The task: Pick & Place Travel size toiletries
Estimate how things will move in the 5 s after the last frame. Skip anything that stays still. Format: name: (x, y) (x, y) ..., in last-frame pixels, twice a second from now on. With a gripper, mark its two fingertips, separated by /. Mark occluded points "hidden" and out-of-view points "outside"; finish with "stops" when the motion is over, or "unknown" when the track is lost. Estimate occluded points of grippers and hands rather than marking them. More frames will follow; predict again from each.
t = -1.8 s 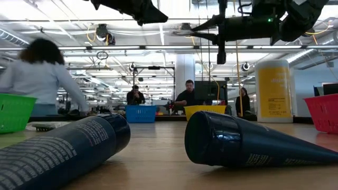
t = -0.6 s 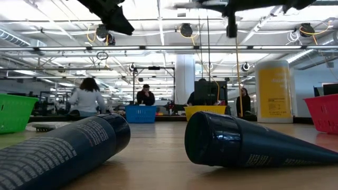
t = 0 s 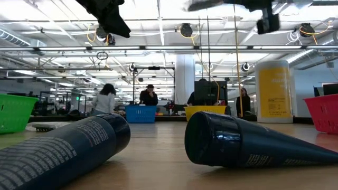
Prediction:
plastic-wrapped comb: (209, 4) (252, 13) (325, 38) (333, 73) hidden hidden hidden hidden hidden hidden hidden
robot's left gripper: (130, 37)/(130, 33) (133, 32)/(132, 26) (136, 31)/(137, 24) (140, 33)/(142, 25) (147, 20)/(150, 10) (147, 20)/(150, 8) (142, 28)/(145, 17) (132, 47)/(136, 37) (105, 54)/(108, 44) (104, 79)/(106, 70) (98, 75)/(107, 58)
robot's right gripper: outside outside outside outside outside outside outside outside outside outside outside/(251, 8)

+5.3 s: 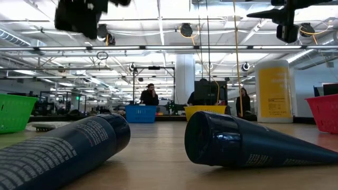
dark blue tube: (61, 152) (61, 152) (61, 152) (54, 152) (72, 127) (96, 96) (120, 64) (130, 58) (133, 73) (137, 87) (142, 100)
robot's left gripper: (91, 40)/(99, 15) (101, 41)/(128, 8) (72, 112)/(114, 84) (65, 154)/(109, 133) (35, 161)/(60, 154) (51, 147)/(74, 140) (124, 73)/(138, 65) (137, 53)/(144, 49) (135, 67)/(141, 64) (141, 91)/(146, 89) (142, 97)/(149, 95)
robot's right gripper: (246, 1)/(247, 14) outside/(250, 9) outside/(255, 3) outside/(255, 2) outside/(255, 3) outside/(255, 2) outside outside/(253, 8) (232, 0)/(232, 14) (217, 9)/(219, 21) (213, 16)/(215, 27)

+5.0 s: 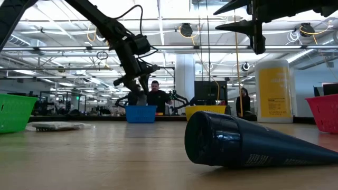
dark blue tube: (249, 142) (249, 142) (249, 142) (249, 142) (249, 142) (249, 142) (249, 142) (249, 142) (249, 142) (244, 141) (226, 123)
robot's left gripper: (142, 97)/(149, 95) (144, 92)/(155, 85) (142, 50)/(152, 40) (128, 32)/(141, 17) (106, 29)/(123, 12) (82, 32)/(97, 10) (62, 23)/outside (61, 23)/outside (58, 25)/outside (51, 29)/(56, 4) (12, 34)/(0, 14)
robot's right gripper: (213, 16)/(215, 27) outside outside outside (253, 27)/(240, 39) (249, 35)/(236, 47) (275, 19)/(235, 42) (272, 30)/(214, 64) (291, 118)/(223, 127) (278, 174)/(236, 162) (247, 157)/(237, 156)

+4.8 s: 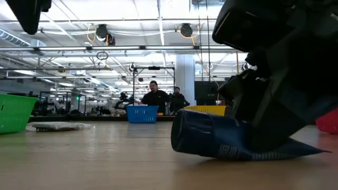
dark blue tube: (236, 139) (211, 100) (192, 33) (196, 48) (195, 53) (184, 43) (176, 37) (174, 38) (171, 41) (158, 53) (146, 70)
robot's left gripper: (27, 35)/(24, 15) (21, 56)/(11, 39) (71, 74)/(68, 66) (109, 85)/(111, 78) (159, 63)/(166, 51) (174, 40)/(178, 26) (174, 38)/(179, 25) (173, 39)/(177, 29) (173, 38)/(176, 31) (170, 42)/(173, 36) (143, 72)/(147, 68)
robot's right gripper: (258, 170)/(240, 165) (218, 108)/(215, 112) (191, 37)/(193, 43) (196, 46)/(199, 49) (198, 61)/(202, 62) (185, 43)/(188, 45) (171, 40)/(174, 43) (173, 41)/(176, 44) (173, 42)/(176, 44) (172, 42)/(179, 47) (172, 46)/(182, 51)

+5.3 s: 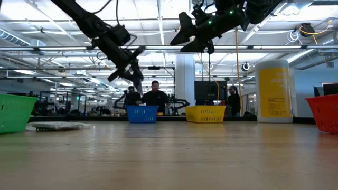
dark blue tube: (137, 85) (137, 97) (137, 104) hidden hidden hidden hidden hidden hidden hidden hidden
plastic-wrapped hairbrush: (58, 126) (58, 126) (58, 126) (58, 126) (58, 126) (58, 126) (58, 126) (60, 122) (72, 113) (98, 98) (129, 70)
robot's left gripper: (140, 82)/(144, 79) (142, 96)/(146, 93) (142, 104)/(147, 100) (138, 101)/(147, 94) (128, 75)/(136, 66) (98, 79)/(104, 71) (74, 115)/(77, 113) (74, 134)/(75, 135) (87, 133)/(87, 134) (113, 101)/(113, 101) (160, 58)/(160, 58)
robot's right gripper: (173, 45)/(182, 51) (171, 43)/(180, 50) (170, 42)/(179, 49) (168, 39)/(177, 47) (167, 38)/(176, 46) (166, 37)/(174, 45) (163, 33)/(170, 43) (163, 32)/(170, 42) (163, 33)/(170, 43) (165, 29)/(171, 40) (174, 30)/(182, 48)

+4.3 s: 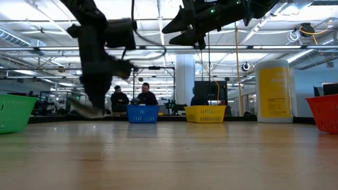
plastic-wrapped hairbrush: (86, 109) (116, 82) (147, 54) (162, 42) (167, 40) (171, 39) (201, 48) (257, 32) (309, 37) (336, 74) (332, 87)
robot's left gripper: (99, 119)/(99, 119) (146, 72)/(146, 72) (169, 47)/(169, 47) (177, 34)/(177, 34) (179, 28)/(179, 28) (179, 28)/(179, 28) (179, 28)/(181, 24) outside outside outside (42, 2)/(42, 2)
robot's right gripper: (163, 33)/(170, 43) (172, 27)/(178, 42) (174, 31)/(183, 50) (167, 26)/(175, 46) (169, 36)/(171, 41) (170, 38)/(171, 40) (192, 51)/(193, 53) (264, 23)/(264, 25) (324, 18)/(325, 21) outside outside

